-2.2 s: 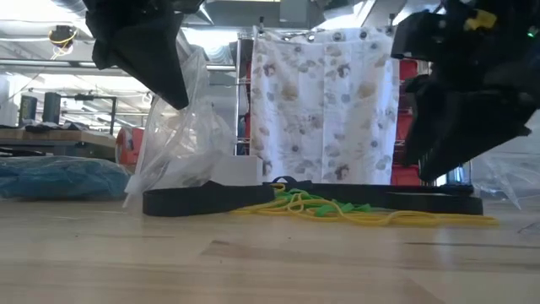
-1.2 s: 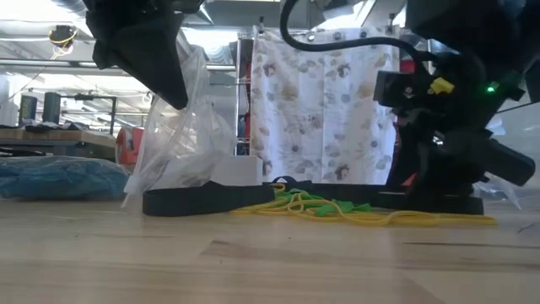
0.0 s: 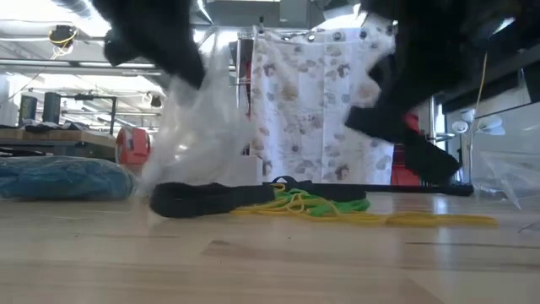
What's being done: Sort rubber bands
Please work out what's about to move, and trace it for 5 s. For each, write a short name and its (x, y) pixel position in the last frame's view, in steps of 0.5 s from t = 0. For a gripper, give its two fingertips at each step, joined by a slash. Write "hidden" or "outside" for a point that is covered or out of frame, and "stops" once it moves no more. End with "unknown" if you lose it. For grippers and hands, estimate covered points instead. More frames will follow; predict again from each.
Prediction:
clear plastic zip bag: (196, 122) (297, 74) (319, 64) (333, 57) (284, 80) (240, 63) (249, 68) (257, 72) (255, 84) (216, 60) (187, 57)
black rubber band: (397, 142) hidden hidden hidden (291, 12) (281, 47) (276, 58) (272, 69) (255, 99) (207, 84) (182, 90)
robot's left gripper: (203, 90)/(203, 90) (275, 22)/(276, 22) (298, 3)/(298, 3) outside (281, 5)/(281, 5) outside (290, 13)/(291, 13) (289, 23)/(289, 22) (256, 57)/(256, 57) (193, 1)/(193, 0) (174, 45)/(175, 45)
robot's right gripper: (369, 125)/(369, 125) outside outside outside (278, 2)/(278, 1) (280, 43)/(280, 42) (278, 71)/(279, 71) (264, 60)/(267, 66) (299, 24)/(302, 44) (334, 113)/(338, 115) (314, 115)/(318, 120)

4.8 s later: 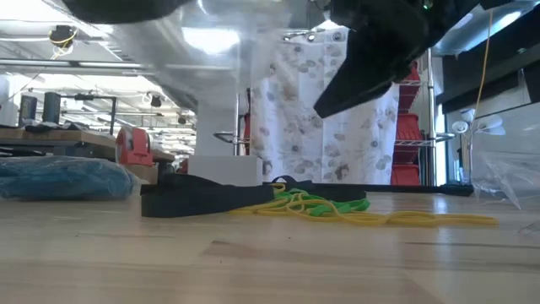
clear plastic zip bag: (201, 46) (167, 72) (157, 88) (152, 90) (157, 93) (169, 97) (181, 100) (233, 85) (258, 69) (278, 54) (291, 46)
black rubber band: (184, 83) (180, 100) (173, 128) (171, 131) (180, 137) (195, 146) (211, 154) (259, 141) (281, 119) (293, 96) (302, 79)
black rubber band: (318, 191) (318, 191) (318, 191) (318, 191) (316, 156) (313, 97) (309, 39) hidden hidden hidden hidden
robot's left gripper: outside (180, 25)/(180, 25) (171, 41)/(171, 40) (166, 37)/(166, 37) (167, 37)/(167, 37) (170, 29)/(170, 29) (201, 33)/(201, 33) (256, 24)/(256, 24) outside outside outside
robot's right gripper: (316, 111)/(319, 116) (316, 123)/(320, 126) (325, 164)/(330, 160) (321, 186)/(332, 183) (318, 212)/(327, 208) (346, 199)/(346, 198) (375, 121)/(375, 121) outside outside outside outside

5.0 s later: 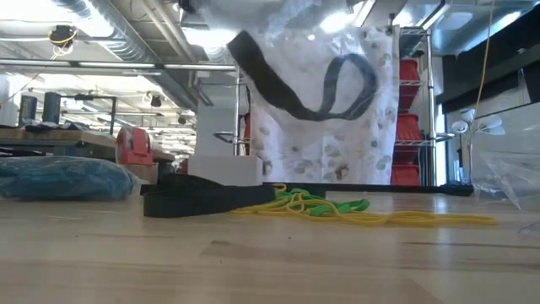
clear plastic zip bag: (291, 46) (283, 57) (256, 57) (258, 72) (254, 88) (239, 87) (221, 81) (214, 81) (221, 91) (207, 95) (216, 90)
black rubber band: (302, 79) (288, 95) (256, 95) (256, 112) (261, 127) (252, 129) (240, 127) (233, 129) (232, 137) (229, 146) (236, 139)
black rubber band: hidden (283, 3) (257, 23) (263, 46) (245, 63) (236, 68) (229, 69) (225, 76) (228, 89) (216, 96) (223, 89)
robot's left gripper: outside outside outside (256, 8)/(256, 8) (253, 23)/(253, 23) (220, 36)/(220, 36) outside outside (244, 10)/(244, 10) (238, 24)/(238, 23) (243, 19)/(243, 18)
robot's right gripper: outside (247, 9)/(247, 9) (252, 27)/(252, 27) (270, 61)/(270, 61) (255, 65)/(262, 72) outside/(264, 12) (244, 28)/(234, 10) (242, 49)/(233, 20) (260, 70)/(259, 68) (263, 72)/(263, 72) (236, 29)/(234, 26)

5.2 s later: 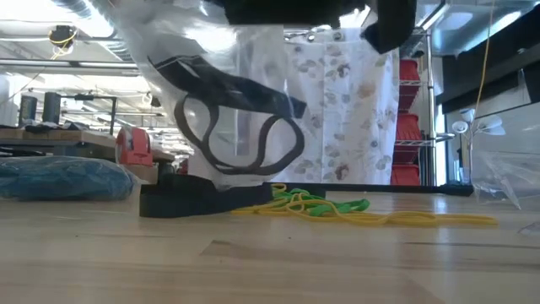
clear plastic zip bag: (219, 89) (226, 73) (222, 74) (193, 86) (175, 102) (173, 125) (170, 143) (167, 141) (170, 139) (143, 137) (130, 138)
black rubber band: (239, 137) (235, 124) (220, 121) (186, 128) (167, 141) (168, 162) (165, 179) (150, 180) (158, 176) (156, 180) (151, 180)
black rubber band: (226, 86) (230, 83) (222, 86) (190, 89) (169, 104) (164, 137) (160, 162) (162, 156) (174, 156) (139, 165) (130, 167)
robot's left gripper: (247, 10)/(248, 10) outside (242, 15)/(242, 15) (222, 48)/(222, 48) (173, 24)/(173, 23) (191, 97)/(191, 97) (195, 84)/(195, 84) (176, 93)/(176, 93) (176, 93)/(176, 93) (169, 96)/(169, 96) (160, 99)/(160, 99)
robot's right gripper: (228, 22)/(224, 11) (231, 40)/(226, 25) (240, 21)/(239, 21) (245, 66)/(245, 66) (192, 45)/(193, 45) (235, 162)/(235, 162) (221, 152)/(221, 152) (233, 143)/(233, 136) (252, 133)/(245, 123) (266, 109)/(255, 104) (239, 189)/(232, 170)

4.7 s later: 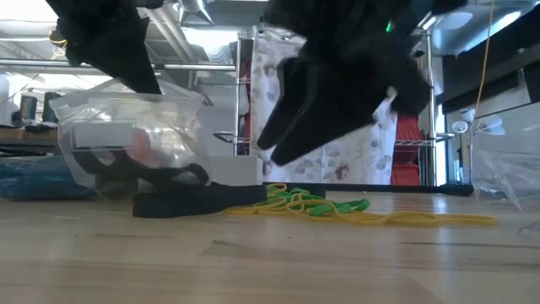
clear plastic zip bag: (131, 138) (129, 138) (129, 138) (129, 138) (128, 138) (129, 135) (126, 134) (123, 133) stops
black rubber band: (200, 200) (200, 200) (198, 200) (199, 198) (226, 179) (263, 105) (272, 150) (282, 196) (285, 214) (284, 213) (289, 194)
green rubber band: hidden hidden hidden hidden (205, 184) (246, 129) (274, 171) (303, 213) (313, 229) (311, 228) (318, 215)
robot's left gripper: (160, 100)/(160, 100) (160, 99)/(160, 99) (161, 99)/(161, 99) (161, 99)/(161, 99) (161, 99)/(161, 99) (166, 95)/(166, 95) (162, 92)/(162, 91) (163, 91)/(163, 91) stops
robot's right gripper: (275, 159)/(262, 147) (234, 198)/(231, 177) (223, 205)/(218, 185) (226, 206)/(222, 198) (237, 168)/(236, 166) (287, 117)/(287, 117) (322, 178)/(319, 178) (339, 191)/(315, 181) (339, 211)/(310, 196) (321, 213)/(305, 202) (316, 210)/(315, 209)

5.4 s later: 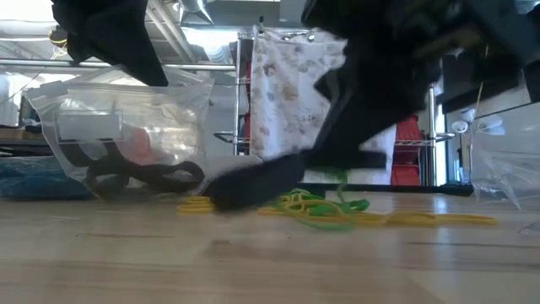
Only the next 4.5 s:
clear plastic zip bag: (121, 132) (121, 132) (121, 131) (134, 123) (149, 113) (165, 103) (187, 95) (201, 94) (197, 96) (180, 101)
black rubber band: (145, 177) (145, 177) (145, 177) (156, 174) (170, 170) (183, 165) (202, 150) (213, 146) (212, 150) (199, 160)
black rubber band: (123, 164) (123, 164) (123, 164) (138, 153) (156, 139) (174, 125) (194, 109) (207, 108) (204, 111) (189, 116)
black rubber band: (294, 176) (287, 117) (306, 108) (269, 86) (215, 58) (160, 30) (170, 36) (193, 27) (195, 31) (176, 54)
green rubber band: (325, 203) (286, 132) (235, 187) (225, 207) (227, 211) stops
robot's left gripper: (166, 89)/(166, 89) (166, 88)/(166, 88) (166, 88)/(166, 88) (181, 76)/(181, 76) (198, 61)/(198, 61) (206, 47)/(206, 47) (225, 34)/(225, 34) (232, 33)/(232, 33) (229, 21)/(229, 21) (226, 26)/(226, 26)
robot's right gripper: (317, 162)/(316, 162) (291, 95)/(291, 95) (317, 132)/(317, 132) (232, 26)/(232, 27) (226, 1)/(226, 1) outside outside outside (207, 9)/(207, 9) (213, 15)/(217, 24)

